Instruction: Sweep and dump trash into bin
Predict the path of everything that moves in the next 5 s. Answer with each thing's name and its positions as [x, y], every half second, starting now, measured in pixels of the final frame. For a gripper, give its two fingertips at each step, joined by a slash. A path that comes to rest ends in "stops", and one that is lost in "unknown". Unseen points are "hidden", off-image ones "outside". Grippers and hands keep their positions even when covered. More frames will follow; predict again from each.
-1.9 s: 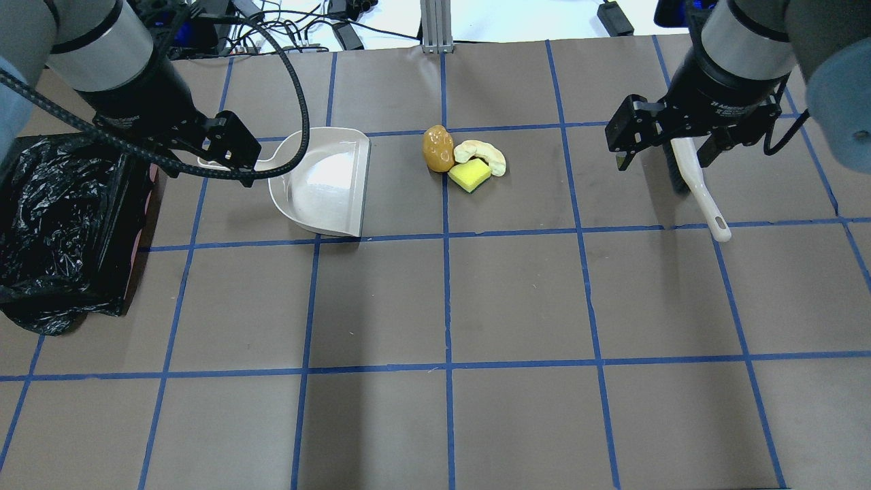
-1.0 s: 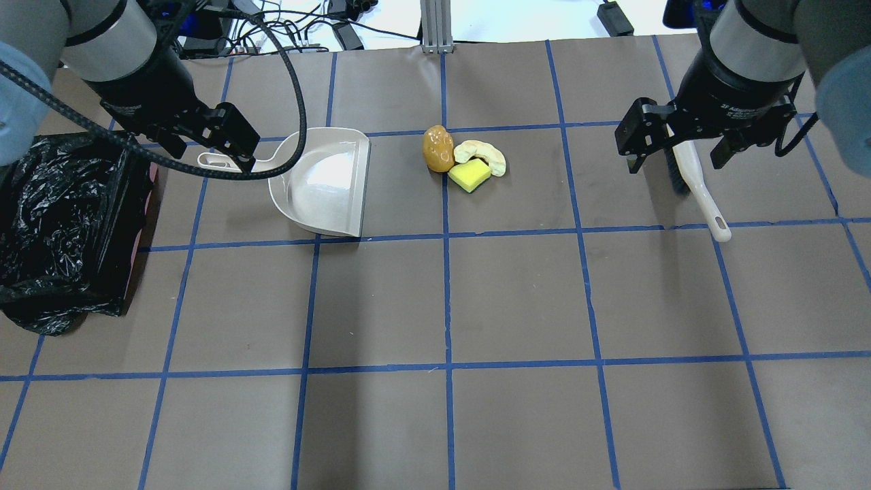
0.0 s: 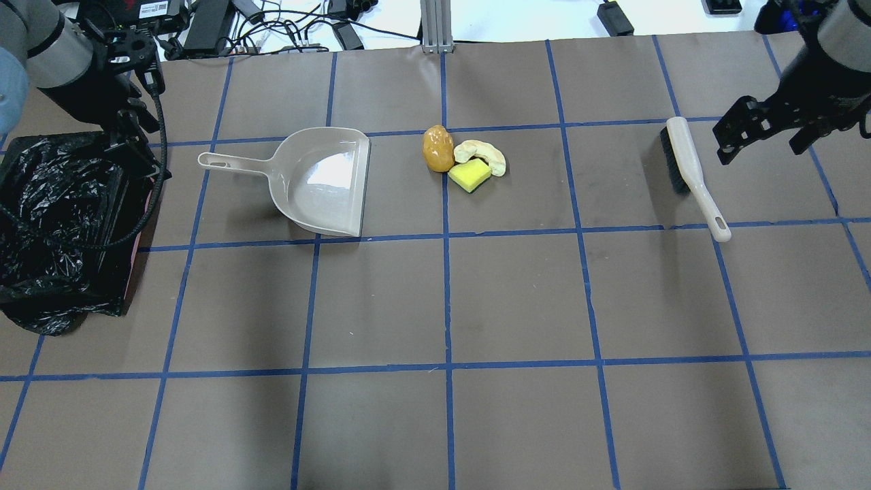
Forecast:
robot's left gripper: [158, 135]/[167, 179] [180, 122]/[180, 167] [206, 127]/[201, 169] [220, 137]/[215, 178] [212, 143]/[207, 182] [219, 150]/[214, 189] [222, 152]/[218, 188] [225, 163]/[223, 179] [226, 162]/[224, 176] [231, 157]/[229, 171] [232, 157]/[230, 171]
robot's right gripper: [723, 159]/[790, 150] [717, 180]/[777, 176] [699, 197]/[754, 198] [694, 212]/[748, 212] [692, 224]/[743, 223] [693, 226]/[735, 226] [694, 223]/[731, 223] [694, 223]/[727, 223] [699, 225]/[720, 225] [702, 226]/[716, 226] [685, 214]/[699, 214]

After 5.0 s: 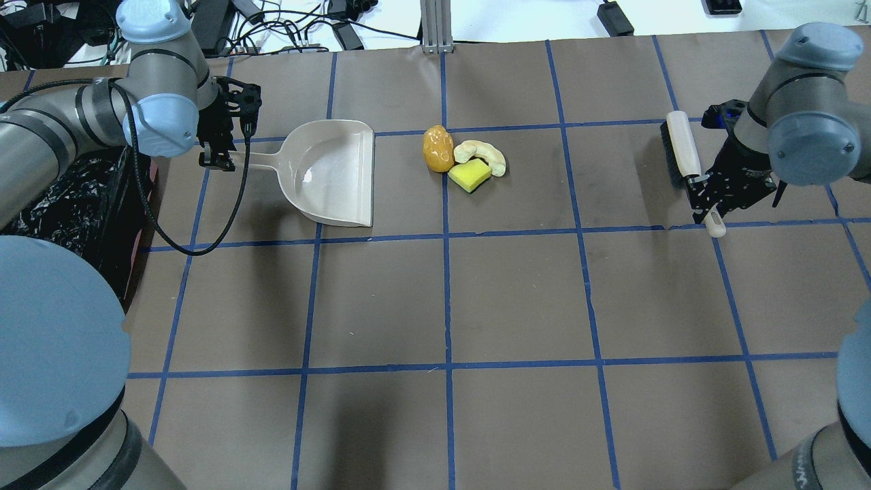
white hand brush with black bristles: [690, 167] [618, 150] [585, 154] [536, 166] [495, 172] [471, 171] [419, 169] [374, 177] [347, 186] [324, 192] [336, 178]
brown toy potato: [438, 148] [438, 148] [438, 148] [438, 148] [429, 146] [420, 144] [385, 141] [348, 139] hidden hidden [310, 151]
pale curved croissant: [482, 155] [482, 155] [482, 155] [482, 155] [469, 150] [453, 144] [412, 142] hidden hidden hidden hidden
yellow sponge: [470, 174] [470, 174] [470, 174] [470, 174] [454, 174] [438, 177] [406, 174] hidden hidden hidden hidden
robot's right gripper: [685, 214]/[700, 215] [626, 203]/[640, 203] [567, 211]/[581, 212] [521, 219]/[535, 221] [487, 224]/[501, 226] [445, 219]/[459, 222] [398, 217]/[411, 220] [358, 226]/[371, 230] [325, 235]/[338, 240] [296, 241]/[309, 246] [312, 225]/[326, 231]

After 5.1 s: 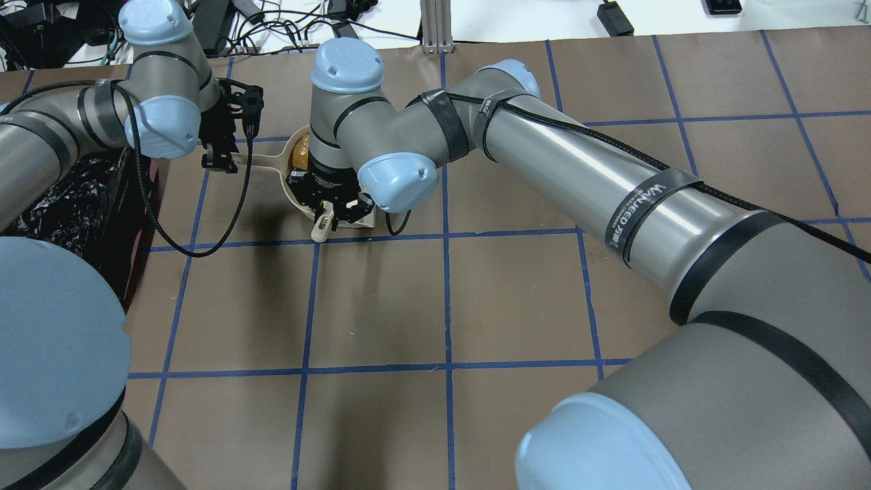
beige dustpan: [317, 171] [317, 171] [249, 160] [173, 146] [97, 133] [61, 150] [34, 173] [8, 194] [9, 191] [7, 187] [5, 184]
white hand brush with black bristles: [339, 174] [362, 156] [460, 151] [566, 148] [673, 145] [692, 149] [694, 155] [695, 161] [693, 167] stops
brown toy potato: [310, 151] [310, 151] [240, 141] [160, 129] [81, 118] [48, 131] [24, 149] [2, 167] [8, 180] [16, 188] [71, 237]
pale curved croissant: hidden [343, 151] [272, 140] [193, 127] [114, 114] [78, 139] [51, 172] [26, 203] [30, 208] [26, 214] hidden
yellow sponge: hidden [321, 193] [253, 185] [176, 175] [100, 165] hidden hidden hidden hidden hidden [5, 204]
robot's left gripper: [235, 159]/[233, 173] [236, 155]/[234, 170] [226, 145]/[225, 159] [151, 125]/[151, 140] [2, 134]/outside outside outside outside outside outside outside
robot's right gripper: [320, 220]/[334, 226] [368, 201]/[382, 206] [504, 180]/[519, 182] [652, 186]/[667, 187] [698, 199]/[713, 199] [702, 206]/[717, 206] [704, 214]/[719, 213] [706, 215]/[721, 215] [704, 219]/[718, 219] [695, 210]/[734, 209] [704, 184]/[760, 182]

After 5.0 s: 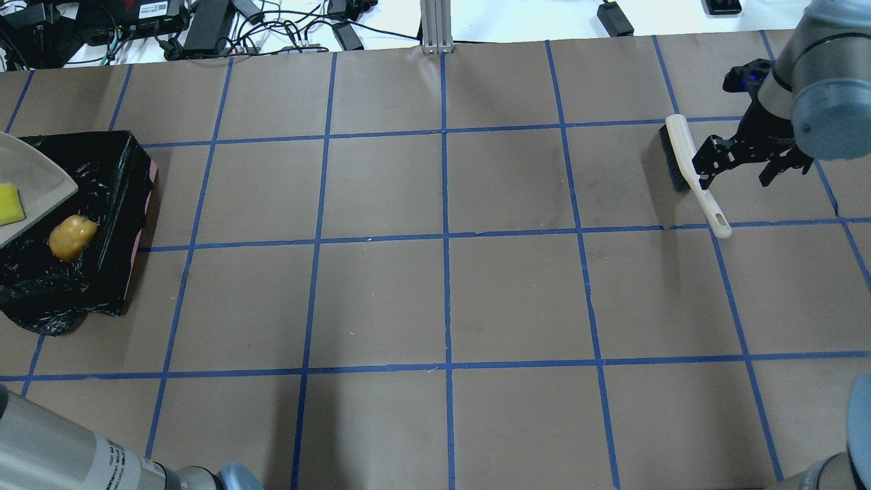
beige dustpan: [5, 184] [5, 178] [4, 171] [4, 165] [4, 162] [4, 160] [4, 164] stops
brown toy potato: [72, 237] [32, 252] [28, 258] stops
yellow sponge: [5, 204] [3, 198] [0, 190] [1, 187] [0, 188] [0, 190] [0, 192] [0, 195] [0, 197] [0, 203] [11, 219]
robot's right gripper: [704, 185]/[760, 182] [698, 154]/[762, 153] [644, 135]/[712, 127] [624, 137]/[694, 129] [625, 143]/[695, 135] stops

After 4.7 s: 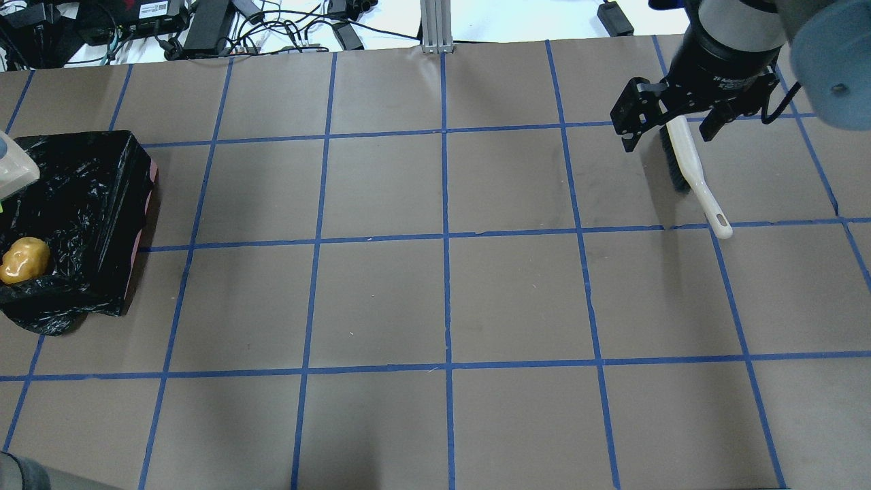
beige dustpan: [4, 165] [4, 171] [4, 177] [6, 176] [36, 173] [102, 158] [187, 131] [248, 134] [294, 143] [301, 161] [305, 172]
yellow sponge: [0, 207] [20, 228] [39, 248] [50, 255] [50, 253] [50, 253] [50, 253] [50, 253] [50, 253] [50, 253] hidden
robot's left gripper: outside outside outside outside outside [8, 79]/outside [125, 86]/[119, 105] [187, 121]/[184, 137] [207, 142]/[204, 156] [218, 149]/[215, 163] [220, 150]/[216, 163]

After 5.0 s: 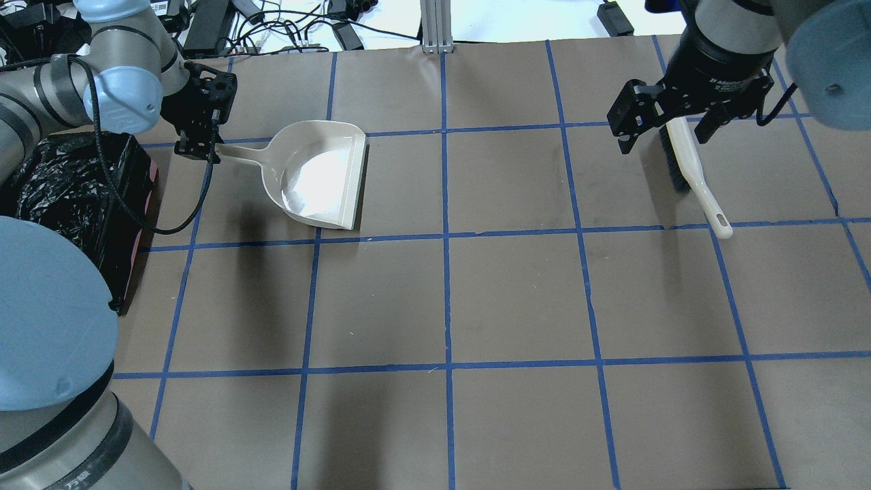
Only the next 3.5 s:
robot's left gripper: [220, 150]/[216, 163] [220, 149]/[216, 162] [219, 140]/[213, 161] [211, 111]/[205, 142] [224, 92]/[231, 129] [212, 118]/[249, 153] [190, 144]/[252, 158] [172, 151]/[243, 155]

